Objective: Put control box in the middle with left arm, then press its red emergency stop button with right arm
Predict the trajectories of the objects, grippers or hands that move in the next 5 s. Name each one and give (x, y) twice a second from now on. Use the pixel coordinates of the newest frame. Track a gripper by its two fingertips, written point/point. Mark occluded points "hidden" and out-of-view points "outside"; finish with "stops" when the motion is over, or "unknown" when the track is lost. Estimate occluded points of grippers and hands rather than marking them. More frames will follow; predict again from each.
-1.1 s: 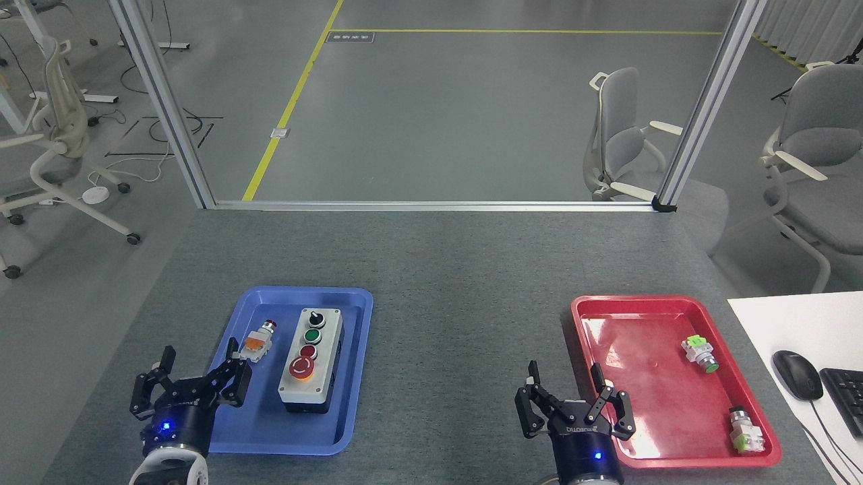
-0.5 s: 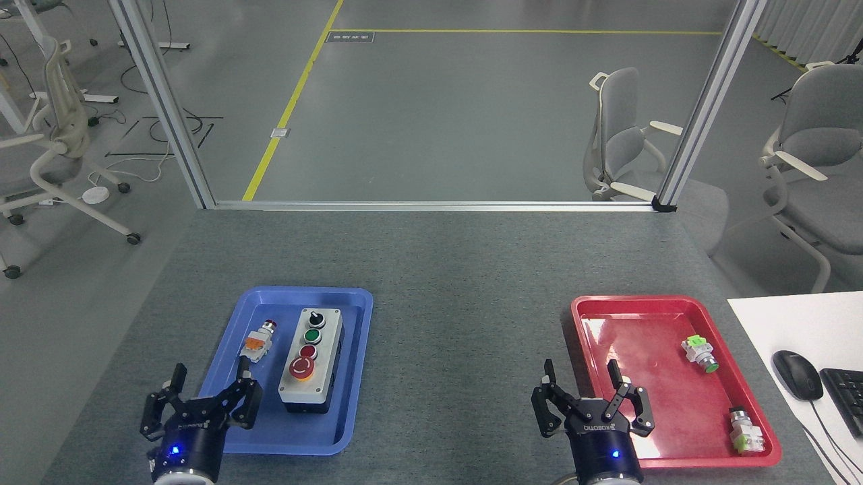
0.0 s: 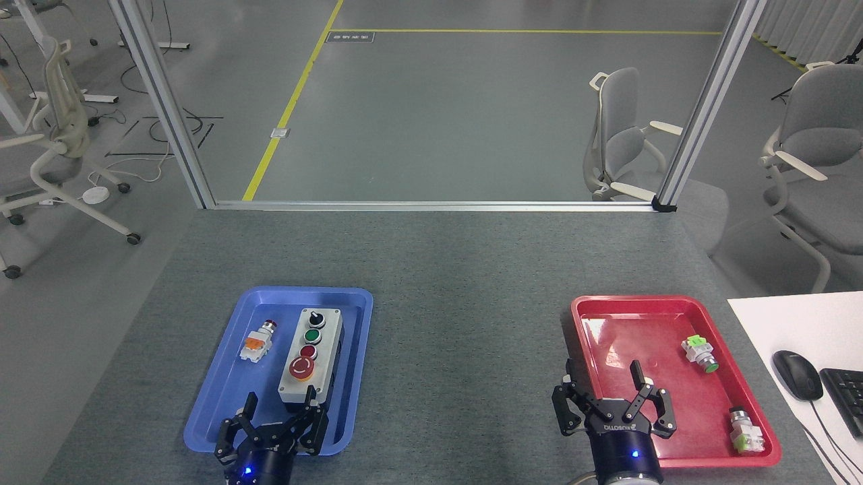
grey control box with buttons: (311, 360) (312, 358) (313, 356) (313, 356) (313, 356) (309, 325) (372, 314) (466, 330) (484, 356) (481, 365) (479, 366)
robot's left gripper: (252, 395)/(306, 387) (260, 390)/(312, 381) (268, 388)/(320, 381) (280, 380)/(330, 373) (287, 370)/(328, 365) (305, 347)/(305, 347) (368, 311)/(368, 311) (463, 350)/(463, 350) (476, 364)/(476, 364) (458, 371)/(482, 382) (447, 371)/(486, 390)
robot's right gripper: (630, 363)/(571, 362) (632, 363)/(573, 362) (631, 363)/(573, 362) (631, 366)/(573, 364) (632, 367)/(573, 365) (632, 368)/(573, 366) (632, 367)/(574, 365) (640, 374)/(581, 371) (642, 375)/(583, 372) (640, 373)/(581, 371) (635, 373)/(577, 372)

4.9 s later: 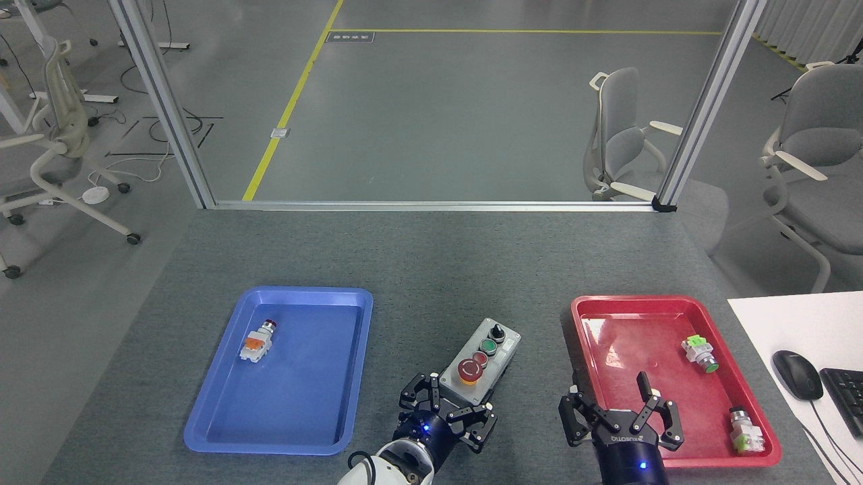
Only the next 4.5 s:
robot's left gripper: (447, 371)/(486, 390) (443, 374)/(486, 396) (412, 382)/(456, 406) (322, 364)/(371, 383) (181, 311)/(238, 306) (176, 311)/(232, 299) (174, 304)/(230, 292) (169, 308)/(225, 296) (206, 345)/(258, 330) (209, 346)/(261, 331)
robot's right gripper: (636, 373)/(577, 372) (632, 375)/(573, 373) (619, 374)/(566, 372) (600, 369)/(561, 369) (528, 363)/(528, 363) (468, 354)/(468, 354) (441, 365)/(441, 365) (451, 361)/(451, 361) (553, 345)/(498, 346) (628, 371)/(570, 368)

